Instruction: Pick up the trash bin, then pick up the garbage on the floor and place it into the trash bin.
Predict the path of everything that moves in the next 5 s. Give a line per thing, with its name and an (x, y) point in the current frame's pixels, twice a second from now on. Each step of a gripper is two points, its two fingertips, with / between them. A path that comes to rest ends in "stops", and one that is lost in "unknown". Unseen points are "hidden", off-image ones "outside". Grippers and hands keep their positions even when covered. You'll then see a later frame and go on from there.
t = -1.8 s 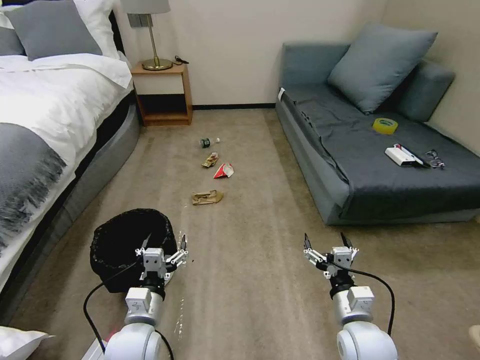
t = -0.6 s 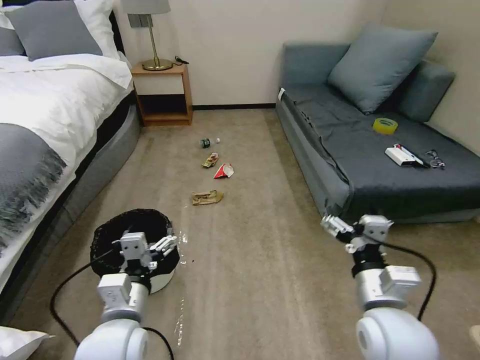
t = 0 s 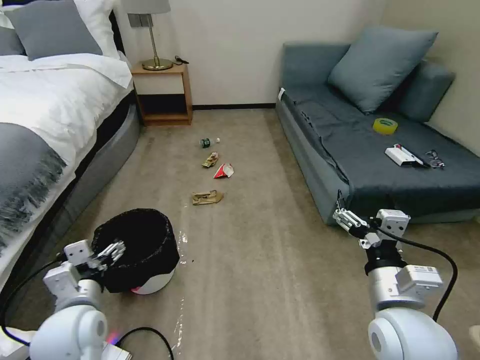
trash bin with black liner: (135, 250) (135, 250) (135, 250) (135, 250) (136, 250) (139, 253) (123, 251) (109, 250) (107, 249) (103, 248) (99, 249)
brown cardboard scrap: (207, 198) (207, 198) (207, 198) (207, 198) (207, 198) (207, 198) (207, 198) (207, 200) (205, 214) (199, 252) (191, 297)
red and white wrapper: (223, 171) (223, 171) (223, 171) (223, 171) (223, 171) (223, 171) (223, 171) (223, 172) (223, 183) (221, 210) (219, 241)
gold foil snack wrapper: (211, 160) (211, 160) (211, 160) (211, 160) (211, 160) (211, 160) (211, 160) (211, 161) (209, 170) (205, 193) (201, 221)
robot's left gripper: (79, 253)/(117, 239) (85, 275)/(117, 255) (86, 273)/(115, 252) (94, 274)/(116, 255) (107, 267)/(114, 261) (106, 263)/(107, 263) (73, 255)/(74, 254) (67, 255)/(68, 255) (66, 255)/(67, 254) (60, 254)/(61, 254) (56, 256)/(57, 255)
robot's right gripper: (386, 198)/(340, 194) (383, 197)/(338, 194) (385, 197)/(339, 195) (381, 197)/(336, 195) (379, 197)/(334, 194) (377, 188)/(332, 186) (387, 179)/(345, 174) (381, 179)/(339, 176) (374, 178)/(333, 177) (370, 180)/(329, 179) (363, 180)/(322, 182)

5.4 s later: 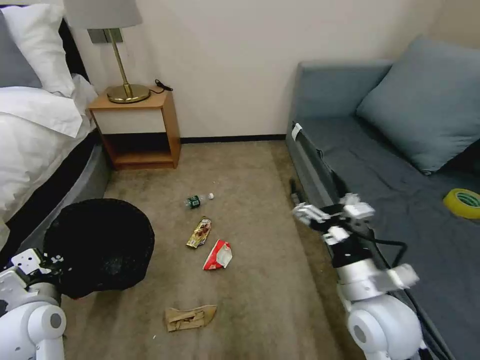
trash bin with black liner: (98, 248) (106, 247) (110, 245) (111, 244) (112, 245) (112, 246) (112, 247) (116, 248) (122, 251) (136, 251) (139, 250)
brown cardboard scrap: (189, 318) (189, 317) (189, 317) (189, 317) (189, 316) (189, 317) (189, 317) (200, 290) (223, 225) (166, 209) (135, 235)
robot's left gripper: (55, 255)/(56, 254) (62, 253)/(63, 253) (67, 251)/(68, 250) (71, 249)/(72, 249) (69, 251)/(70, 250) (70, 252)/(71, 251) (71, 252)/(72, 252) (71, 252)/(72, 252) (80, 256)/(81, 255) (99, 255)/(100, 255) (99, 254)/(100, 253)
robot's right gripper: (329, 177)/(291, 184) (257, 196)/(231, 215) (216, 242)/(196, 262) (193, 292)/(183, 320) (200, 303)/(192, 331) (205, 304)/(197, 332) (200, 311)/(196, 326) (199, 313)/(199, 313) (236, 235)/(236, 235) (173, 208)/(173, 208) (141, 249)/(139, 253)

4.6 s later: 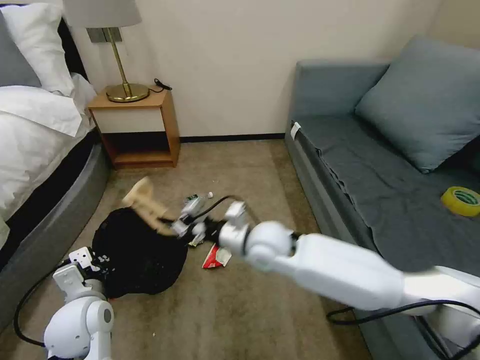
trash bin with black liner: (139, 251) (139, 250) (139, 249) (138, 249) (136, 247) (133, 250) (132, 250) (130, 250) (130, 251) (127, 253) (126, 254)
brown cardboard scrap: (151, 209) (131, 241) (144, 259) (143, 261) (142, 259) (139, 263) (139, 266) (139, 269) (139, 271) (138, 273) (136, 273)
red and white wrapper: (218, 254) (218, 254) (218, 254) (218, 254) (218, 254) (217, 259) (217, 271) (216, 284) (216, 292) stops
gold foil snack wrapper: (199, 232) (199, 232) (199, 232) (199, 232) (199, 232) (198, 236) (197, 246) (196, 256) (195, 263) stops
robot's left gripper: (100, 255)/(101, 254) (99, 253)/(100, 253) (100, 252)/(101, 252) (98, 252)/(99, 252) (95, 250)/(96, 250) (92, 252)/(93, 252) (91, 253)/(92, 253) (88, 254)/(88, 253) (88, 255)/(89, 255) (86, 258)/(87, 258) (84, 258)/(85, 258)
robot's right gripper: (157, 224)/(157, 224) (142, 247)/(138, 253) (151, 221)/(131, 242) (286, 128)/(251, 141) (336, 178)/(296, 180) (324, 188)/(285, 191) (319, 187)/(281, 190) (280, 193)/(250, 199) (235, 214)/(218, 236) (212, 253)/(217, 280) (218, 269)/(226, 295)

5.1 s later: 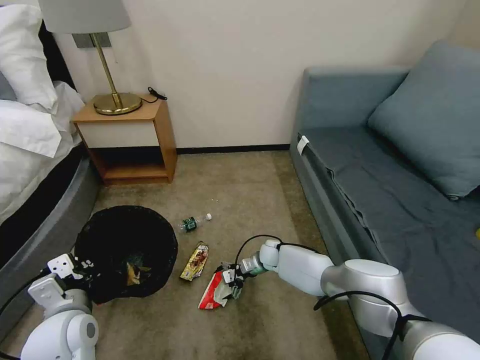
trash bin with black liner: (125, 254) (126, 252) (128, 251) (128, 250) (132, 254) (138, 256) (138, 255) (138, 254) (136, 253) stops
brown cardboard scrap: (136, 273) (137, 272) (138, 272) (138, 272) (141, 275) (144, 277) (147, 274) (148, 273) (145, 272) stops
red and white wrapper: (216, 292) (215, 291) (214, 291) (210, 286) (224, 231) (169, 203) (139, 240) (127, 270) (124, 269) stops
gold foil snack wrapper: (195, 263) (195, 263) (195, 263) (195, 263) (195, 263) (195, 263) (195, 263) (195, 263) (195, 263) (194, 271) (191, 291)
robot's left gripper: (84, 258)/(85, 258) (85, 257)/(85, 257) (86, 256)/(87, 256) (87, 255)/(88, 255) (92, 259)/(93, 259) (98, 259)/(99, 259) (96, 258)/(97, 258) (97, 257)/(97, 257) (96, 256)/(97, 256) stops
robot's right gripper: (217, 272)/(225, 298) (218, 282)/(222, 299) (220, 290)/(222, 294) (218, 288)/(218, 289) (237, 228)/(237, 228) (173, 202)/(173, 202) (138, 245)/(135, 250) (172, 201)/(156, 220) (325, 140)/(287, 148) (331, 191)/(293, 190) (322, 196)/(285, 195)

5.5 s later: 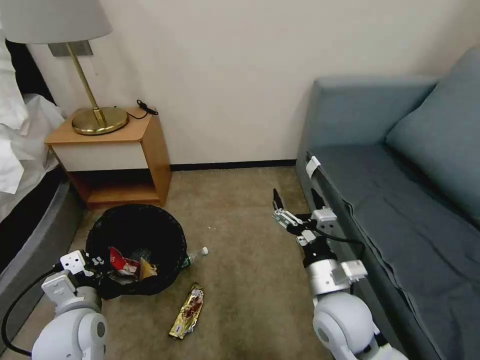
gold foil snack wrapper: (187, 312) (188, 308) (188, 308) (188, 308) (188, 308) (189, 309) (189, 311) (189, 311) (189, 310) (190, 308) (188, 299)
robot's right gripper: (311, 191)/(275, 193) (256, 204)/(229, 214) (208, 241)/(193, 264) (199, 266)/(197, 293) (199, 276)/(199, 304) (200, 279)/(200, 307) (197, 287)/(198, 316) (199, 288)/(200, 316) (202, 294)/(204, 316) (203, 305)/(204, 311) (202, 301)/(202, 301)

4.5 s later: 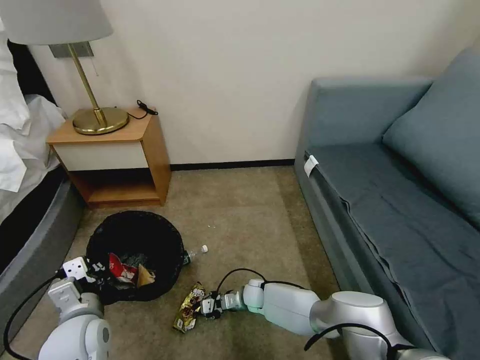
trash bin with black liner: (135, 256) (136, 257) (137, 258) (139, 259) (140, 259) (136, 253) (131, 248) stops
brown cardboard scrap: (143, 276) (144, 276) (144, 277) (145, 278) (146, 279) (143, 273) (140, 268) stops
red and white wrapper: (123, 272) (123, 272) (124, 272) (126, 273) (127, 274) (123, 268) (119, 262) stops
gold foil snack wrapper: (190, 308) (188, 299) (197, 290) (220, 282) (243, 274) stops
robot's left gripper: (94, 260)/(95, 260) (95, 259)/(95, 259) (96, 259)/(97, 259) (95, 260)/(96, 260) (100, 261)/(101, 261) (96, 257)/(96, 256) (88, 250)/(89, 250) stops
robot's right gripper: (203, 305)/(204, 311) (202, 301)/(202, 301) (194, 293)/(194, 293) (225, 273)/(225, 274) (234, 228)/(234, 229) (228, 237)/(226, 241) (240, 249)/(234, 265) (245, 257)/(236, 281) (248, 261)/(240, 285) (254, 270)/(245, 294) (252, 271)/(243, 294)

